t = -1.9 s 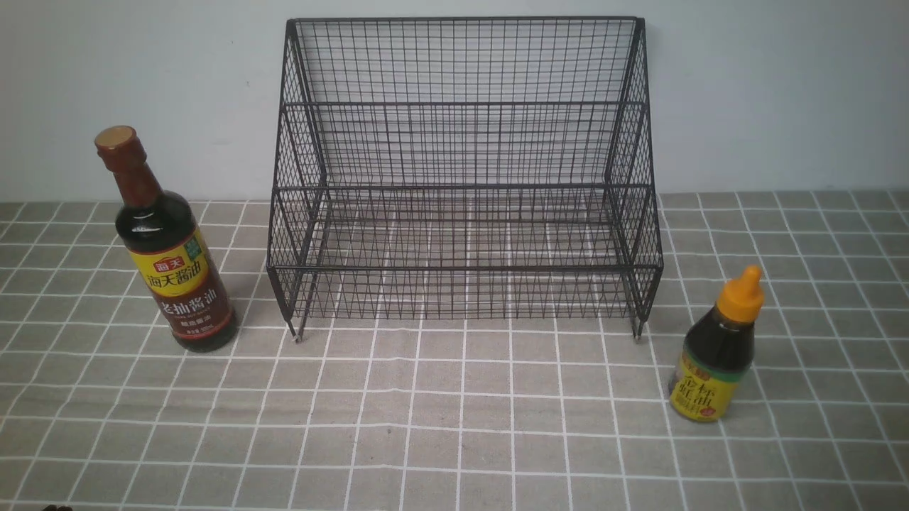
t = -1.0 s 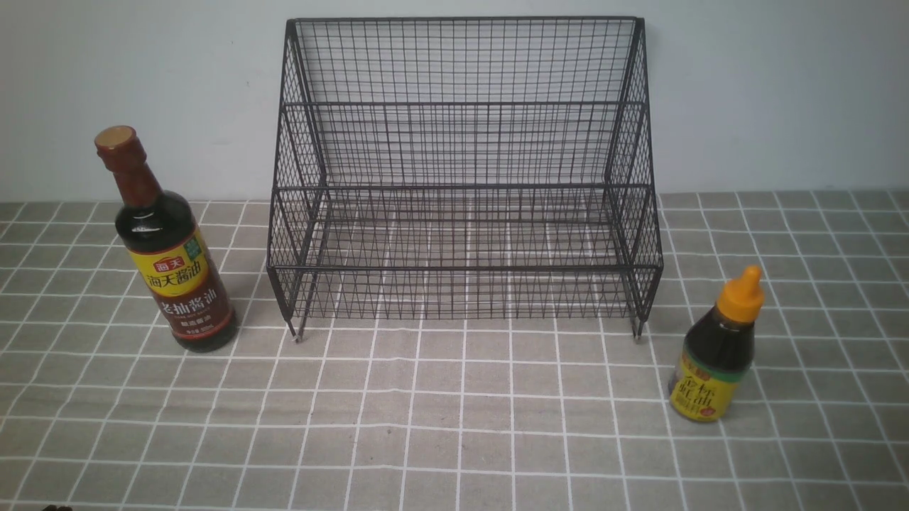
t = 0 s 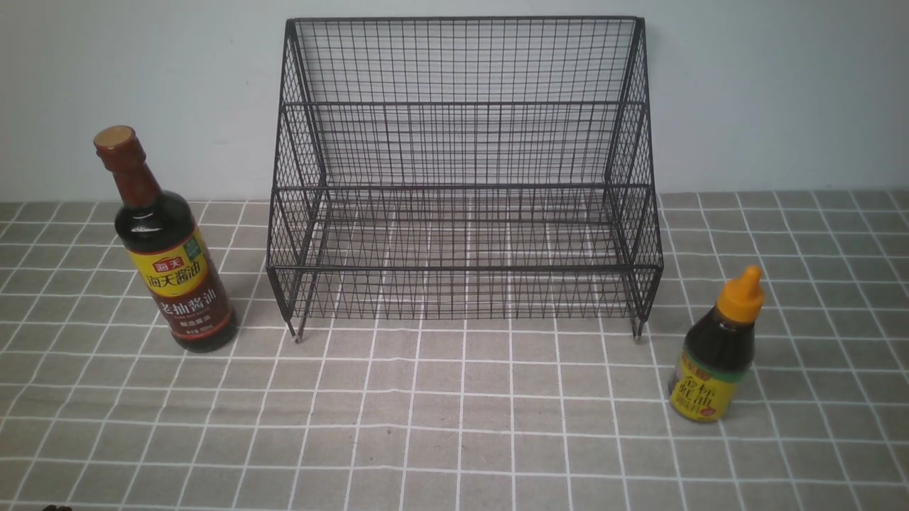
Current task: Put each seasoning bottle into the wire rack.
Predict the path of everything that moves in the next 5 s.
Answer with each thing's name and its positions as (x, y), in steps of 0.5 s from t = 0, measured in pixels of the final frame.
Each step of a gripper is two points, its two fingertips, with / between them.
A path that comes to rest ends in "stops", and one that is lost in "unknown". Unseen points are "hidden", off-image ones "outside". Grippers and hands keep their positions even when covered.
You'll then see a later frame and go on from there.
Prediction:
small sauce bottle with orange cap: (717, 352) (717, 352) (719, 333) (728, 240) (688, 162) (639, 204) (613, 238) (604, 233) stops
robot's right gripper: outside (785, 273)/(817, 269) (715, 305)/(779, 294) (741, 225)/(779, 219) (702, 102)/(738, 99) (646, 161)/(677, 156) (603, 202)/(632, 190) (635, 50)/(692, 34) outside outside outside

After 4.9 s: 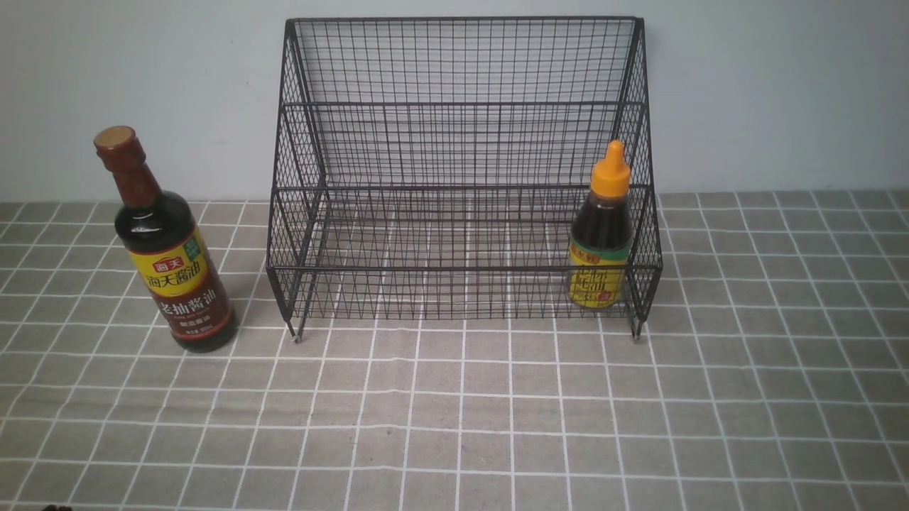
tall dark soy sauce bottle: (169, 250) (169, 250) (169, 250) (169, 250) (169, 250) (169, 250) (169, 250) (169, 250) (169, 250) (170, 251) (141, 240)
robot's left gripper: outside outside outside outside outside (61, 285)/(61, 285) (42, 134)/(42, 134) (15, 90)/(65, 99) (41, 104)/(132, 126) (78, 134)/(127, 143) (75, 125)/(115, 130)

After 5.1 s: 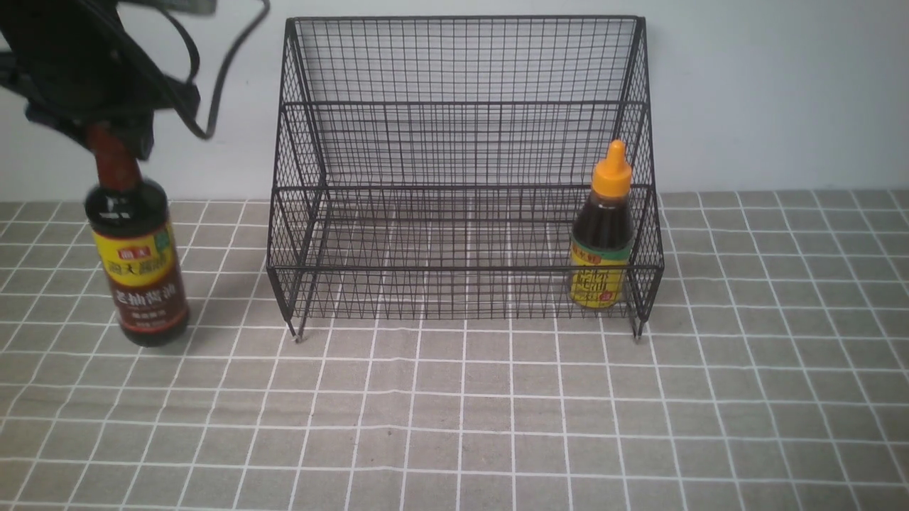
tall dark soy sauce bottle: (134, 237) (136, 193) (135, 80) (209, 38) (298, 55) (342, 138) (356, 150) (364, 158) stops
robot's left gripper: (60, 99)/(101, 105) (42, 53)/(86, 58) outside outside outside outside outside outside outside outside outside

